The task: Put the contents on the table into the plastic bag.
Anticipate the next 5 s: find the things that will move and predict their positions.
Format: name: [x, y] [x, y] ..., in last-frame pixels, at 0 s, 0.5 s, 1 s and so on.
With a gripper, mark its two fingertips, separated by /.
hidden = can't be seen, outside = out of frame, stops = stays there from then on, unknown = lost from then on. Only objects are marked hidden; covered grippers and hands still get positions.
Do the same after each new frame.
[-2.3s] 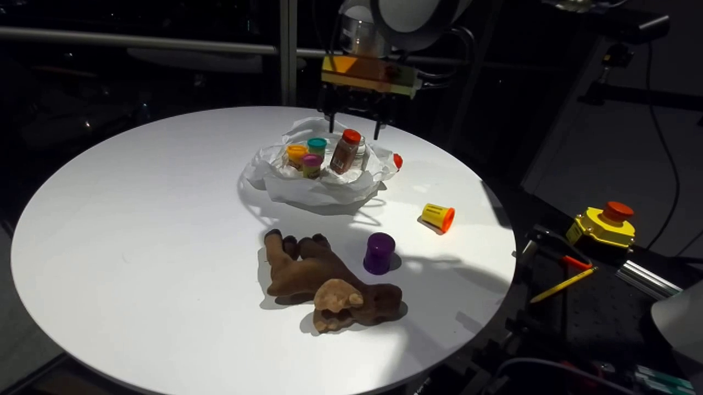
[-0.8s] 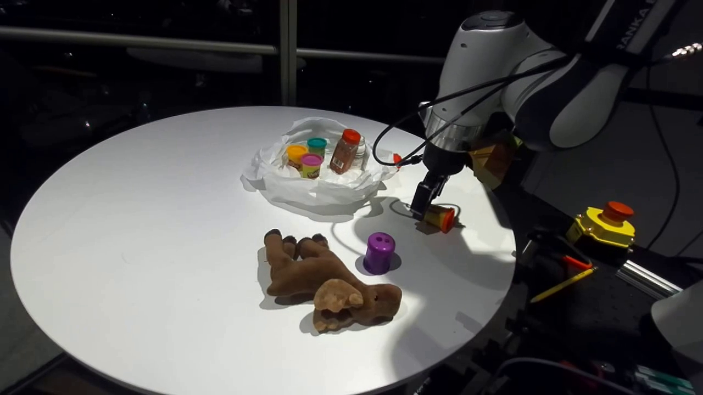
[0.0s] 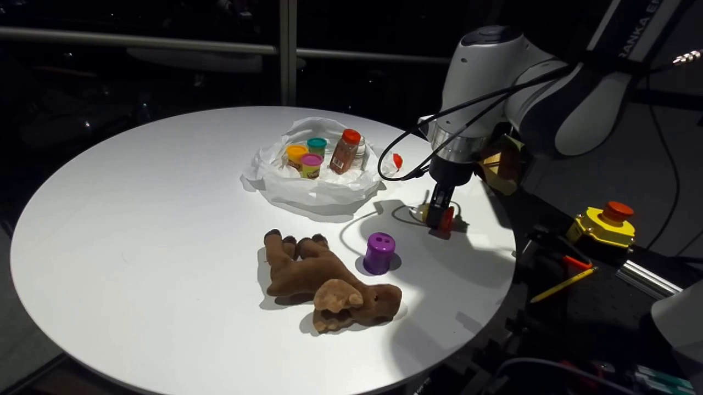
yellow tub with orange lid: [437, 218] [419, 185] [349, 148] [335, 164] [329, 174] stops
red toy strawberry: [397, 162] [397, 162] [397, 162] [397, 162] [397, 162] [397, 162] [397, 162] [397, 162] [399, 164] [401, 164] [387, 143]
gripper: [437, 215]/[432, 228] [421, 187]/[411, 198] [352, 153]/[335, 156] [338, 172]/[321, 171] [342, 163]/[316, 157] [387, 130]/[351, 118] [424, 129]/[390, 117] [419, 151]/[387, 142] [418, 167]/[389, 157] [409, 172]/[392, 165] [401, 149]/[386, 141]

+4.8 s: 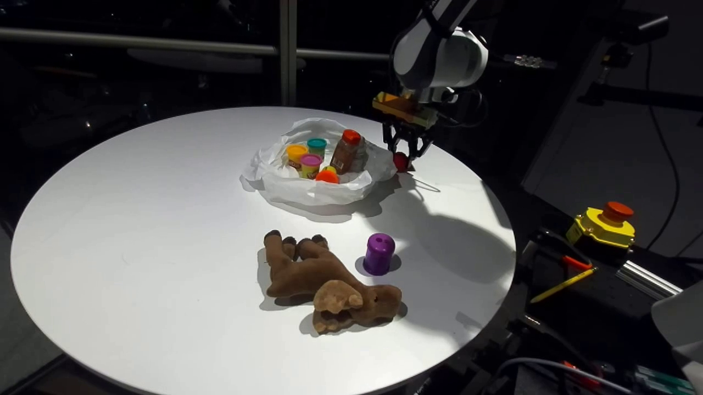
red toy strawberry: [402, 162] [364, 114] [332, 131] [301, 152] [275, 171] stops
gripper: [408, 166]/[393, 159] [373, 120]/[357, 110] [310, 123]/[293, 108] [301, 145]/[282, 129] [307, 135]/[278, 109] [353, 134]/[315, 115] [417, 151]/[365, 148] [416, 193]/[363, 198] [412, 226]/[363, 233] [404, 239]/[359, 245] [398, 253]/[373, 258]

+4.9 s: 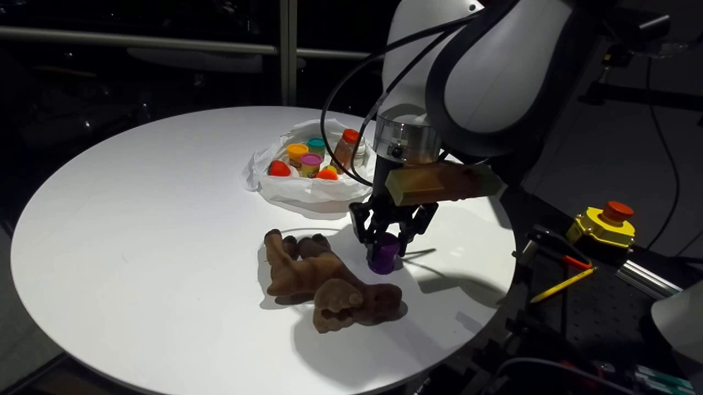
purple plastic cup: [382, 253] [371, 218] [361, 195] [351, 172] [347, 163] [347, 166] [346, 166] [345, 166] hidden hidden hidden
brown plush moose: [328, 282] [328, 282] [328, 282] [328, 282] [328, 282] [328, 282] [328, 282] [328, 282] [328, 282] [328, 282] [327, 239]
gripper: [399, 253]/[373, 258] [387, 226]/[362, 228] [358, 139]/[335, 136] [353, 153]/[333, 149] [359, 174]/[341, 170] [363, 165]/[330, 156] [365, 131]/[320, 124] [342, 179]/[282, 184] [354, 255]/[304, 287] [356, 256]/[317, 290] [349, 264]/[322, 287]

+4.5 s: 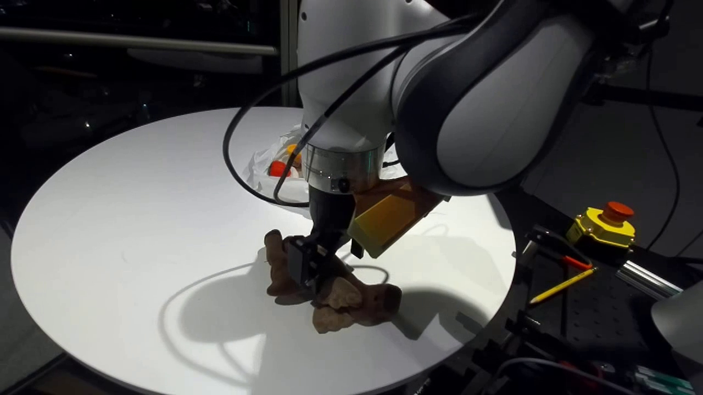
brown plush moose: [328, 282] [326, 235] [324, 189] [323, 143] [321, 117] [318, 142] [324, 149] [329, 156] stops
spice jar with red lid: hidden hidden hidden [347, 154] [347, 154] [349, 155] [356, 162] [364, 170] stops
gripper: [355, 255]/[315, 288] [348, 265]/[323, 287] [333, 224]/[324, 228] [332, 125]/[324, 126] [327, 109]/[320, 109] [324, 143]/[317, 143] [336, 151]/[318, 151] [357, 89]/[314, 83] [435, 66]/[386, 67] [518, 89]/[469, 105] [528, 96]/[480, 113]

